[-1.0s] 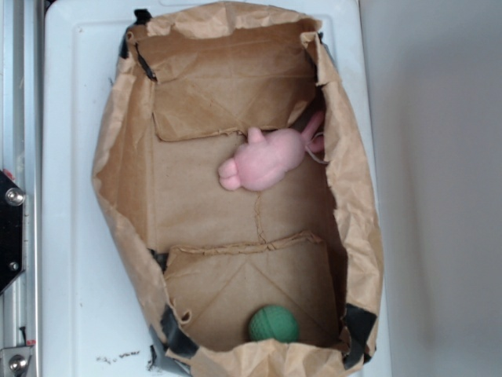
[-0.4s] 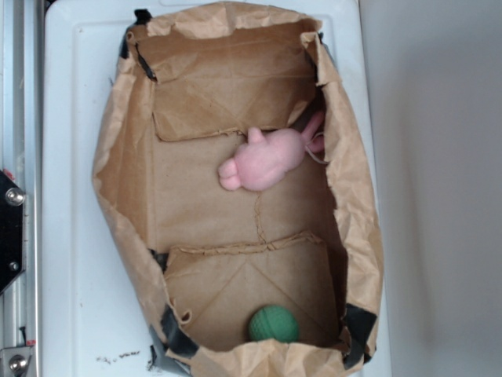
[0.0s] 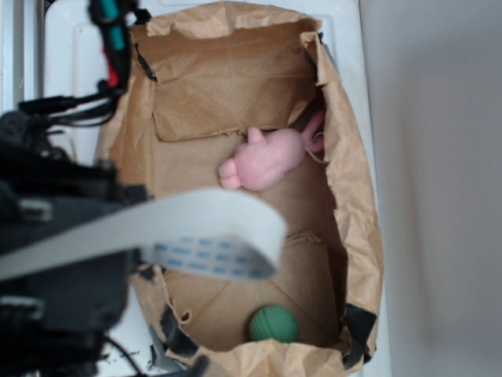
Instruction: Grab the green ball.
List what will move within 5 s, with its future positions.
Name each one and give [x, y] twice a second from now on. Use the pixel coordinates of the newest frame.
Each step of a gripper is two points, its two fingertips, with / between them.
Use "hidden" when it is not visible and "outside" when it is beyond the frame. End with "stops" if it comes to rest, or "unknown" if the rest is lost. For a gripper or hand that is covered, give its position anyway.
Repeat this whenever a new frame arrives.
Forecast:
robot's right gripper: [100, 196]/[114, 316] [185, 178]/[191, 290] [252, 152]/[242, 248] [282, 157]/[256, 242] [284, 157]/[257, 241] [297, 185]/[248, 254] [316, 195]/[262, 251] [313, 204]/[259, 256] [284, 225]/[226, 269] [307, 255]/[243, 290] [308, 279]/[242, 312]

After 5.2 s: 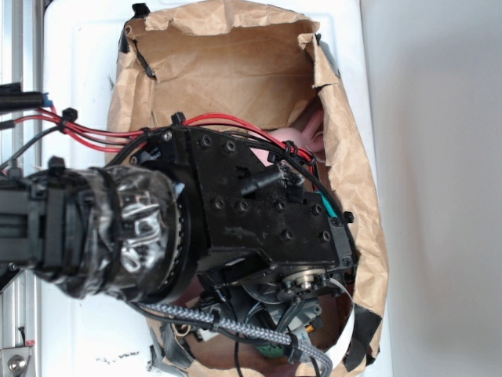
green ball: [274, 328] hidden hidden hidden hidden hidden hidden hidden hidden hidden [263, 157]
robot's right gripper: [313, 292]/[246, 326] [320, 312]/[254, 345] [317, 322]/[252, 350] [325, 329]/[260, 360] [317, 333]/[264, 358] [312, 312]/[270, 338] [327, 253]/[296, 291] [326, 218]/[306, 266] [302, 184]/[295, 236] [308, 132]/[309, 188] [283, 107]/[282, 169]

